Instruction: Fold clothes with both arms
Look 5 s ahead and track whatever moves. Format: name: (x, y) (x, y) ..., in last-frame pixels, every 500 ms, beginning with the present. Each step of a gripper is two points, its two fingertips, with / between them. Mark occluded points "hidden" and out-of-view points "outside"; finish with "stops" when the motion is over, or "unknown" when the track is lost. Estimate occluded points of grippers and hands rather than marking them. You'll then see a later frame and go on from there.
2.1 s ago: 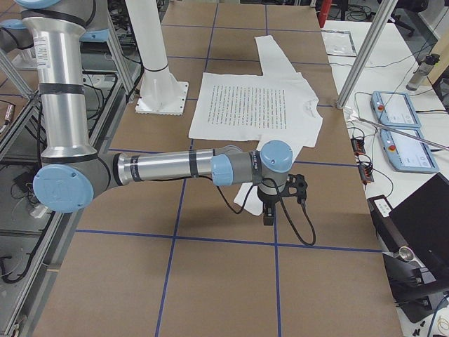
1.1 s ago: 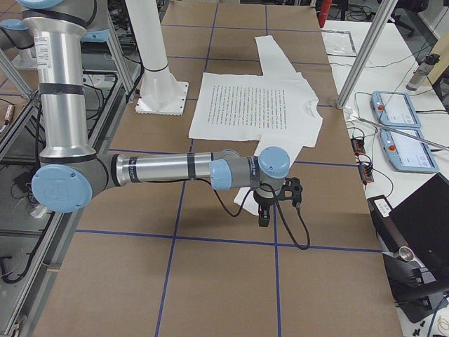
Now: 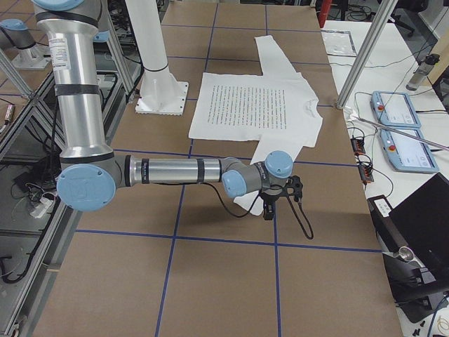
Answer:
white long-sleeve printed shirt: (260, 114) (260, 114) (260, 114) (260, 113) (260, 112) (260, 111) (259, 108) (259, 105) stops
robot's right gripper: (264, 194)/(266, 216) (266, 195)/(266, 215) (261, 201)/(260, 219) (259, 208)/(258, 219) (260, 210)/(260, 210) (265, 179)/(265, 180) (270, 127)/(269, 128) (279, 99)/(278, 99) (281, 76)/(281, 76) (275, 68)/(275, 68) (274, 64)/(274, 64)

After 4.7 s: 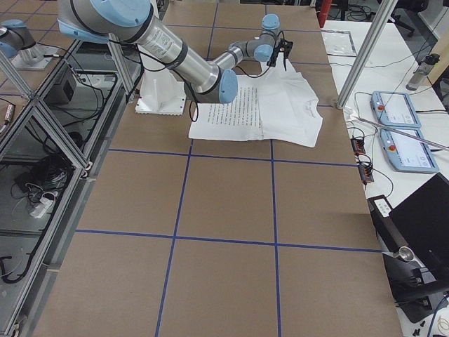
robot's left gripper: outside outside outside (270, 1)/(267, 7) (271, 22)/(269, 28) (269, 31)/(268, 35) (269, 33)/(268, 37) stops
robot's right gripper: (274, 66)/(274, 66) (274, 63)/(274, 63) (275, 63)/(274, 65) (278, 53)/(271, 65) (277, 66)/(268, 79) (276, 88)/(268, 102) (276, 92)/(268, 106) stops

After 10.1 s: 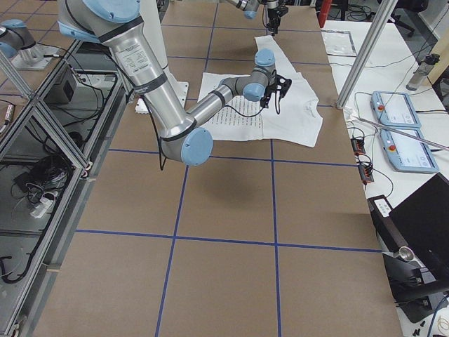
robot's left gripper: (275, 35)/(272, 37) (273, 34)/(270, 36) (277, 29)/(274, 31) (272, 32)/(272, 35) (270, 35)/(269, 37) (268, 36)/(268, 39) (268, 38)/(268, 38) (269, 38)/(269, 38) (271, 38)/(271, 38) (266, 52)/(266, 52) (261, 74)/(261, 74)
robot's right gripper: (275, 93)/(267, 107) (275, 93)/(267, 107) (275, 93)/(267, 107) (275, 93)/(267, 107) (275, 92)/(267, 106) (274, 91)/(266, 105) (274, 91)/(266, 105) (275, 92)/(267, 106) (280, 106)/(273, 122) (280, 139)/(274, 156) (277, 155)/(272, 173)

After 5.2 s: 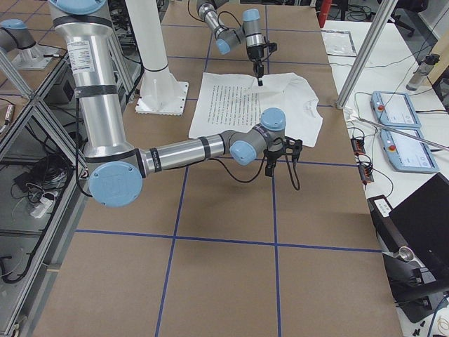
robot's left gripper: (260, 87)/(261, 87) (255, 108)/(255, 108) (254, 117)/(254, 117) (257, 122)/(259, 123) (257, 117)/(259, 118) (258, 92)/(259, 94) (252, 65)/(252, 67) stops
robot's right gripper: (276, 156)/(271, 174) (274, 159)/(269, 177) (273, 161)/(268, 179) (273, 162)/(268, 179) (271, 156)/(265, 174) (260, 134)/(251, 150) (228, 120)/(217, 133) (203, 124)/(192, 134) (197, 129)/(186, 138) (194, 131)/(186, 138) (190, 136)/(190, 136)

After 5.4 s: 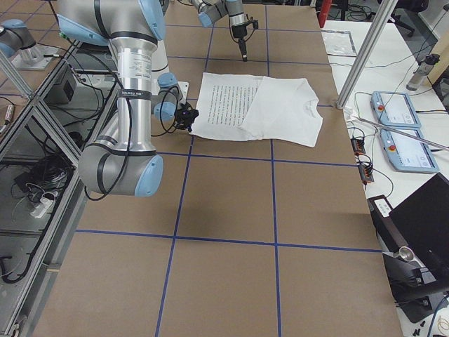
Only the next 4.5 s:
white long-sleeve printed shirt: (256, 110) (257, 110) (257, 110) (257, 110) (256, 109) (256, 108) (256, 107) (257, 106) (261, 106) (269, 105)
robot's left gripper: (245, 61)/(246, 63) (222, 67)/(224, 70) (210, 70)/(212, 74) (205, 72)/(207, 76) (204, 73)/(205, 75) (204, 73)/(204, 73) (196, 67)/(196, 67) (198, 63)/(198, 63) (229, 61)/(229, 61) (258, 59)/(258, 59)
robot's right gripper: (191, 131)/(190, 132) (194, 129)/(193, 129) (194, 129)/(194, 129) (194, 128)/(194, 129) (194, 127)/(194, 128) (194, 127)/(194, 127) (187, 126)/(187, 126) (194, 117)/(194, 118) (223, 113)/(223, 113) (260, 114)/(260, 114)

